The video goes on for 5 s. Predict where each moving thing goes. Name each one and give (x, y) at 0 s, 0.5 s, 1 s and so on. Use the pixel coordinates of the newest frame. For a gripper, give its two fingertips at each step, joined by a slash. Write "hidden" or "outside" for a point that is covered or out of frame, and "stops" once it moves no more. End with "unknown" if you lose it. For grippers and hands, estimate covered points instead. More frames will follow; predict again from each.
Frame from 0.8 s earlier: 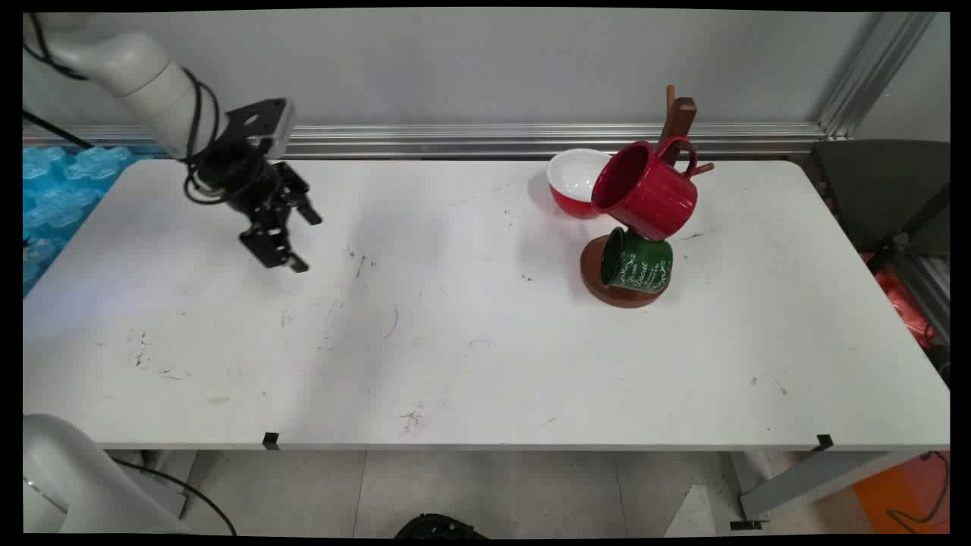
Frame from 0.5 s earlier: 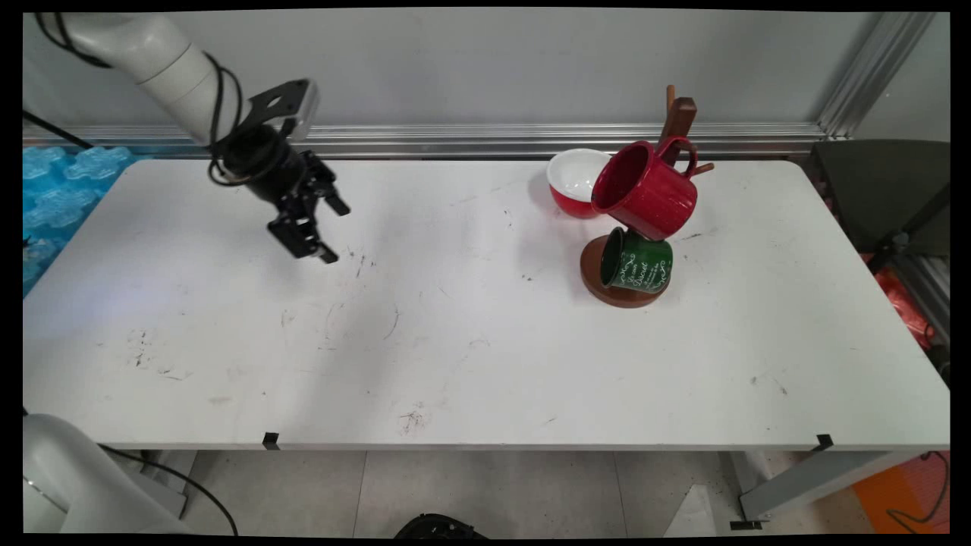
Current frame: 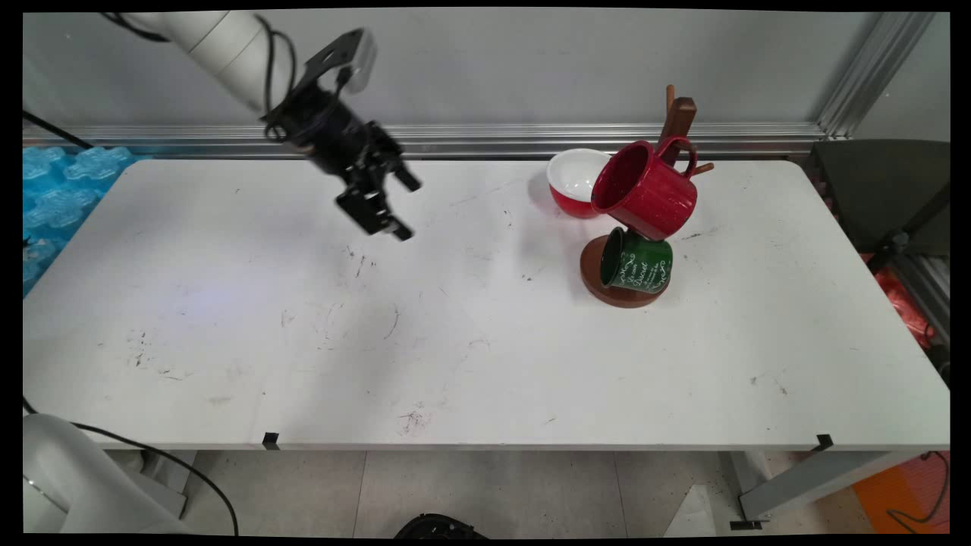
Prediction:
black robot gripper: (410, 237)/(419, 188) (474, 219)/(478, 170) (539, 201)/(537, 151) (583, 205)/(576, 155) (610, 220)/(604, 170) (629, 224)/(623, 179) (642, 223)/(634, 191) (642, 218)/(637, 203) (645, 220)/(640, 206) (643, 215)/(639, 201) (641, 210)/(638, 196)

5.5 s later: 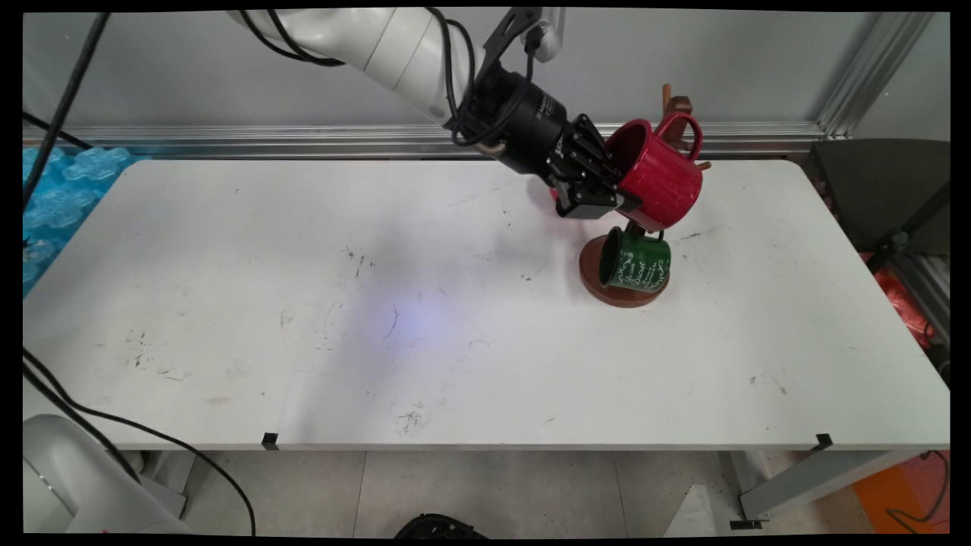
red mug: (654, 173) (641, 184) (604, 194) (533, 202) (481, 204) (439, 202) (423, 208) (407, 213) (393, 220) (399, 222) (398, 228)
black robot gripper: (639, 205)/(637, 191) (622, 217)/(622, 202) (583, 227)/(585, 212) (512, 233)/(515, 220) (457, 230)/(462, 218) (416, 226)/(421, 214) (401, 230)/(406, 218) (385, 233)/(391, 222) (372, 238)/(378, 228) (379, 242)/(386, 229) (375, 259)/(396, 224)

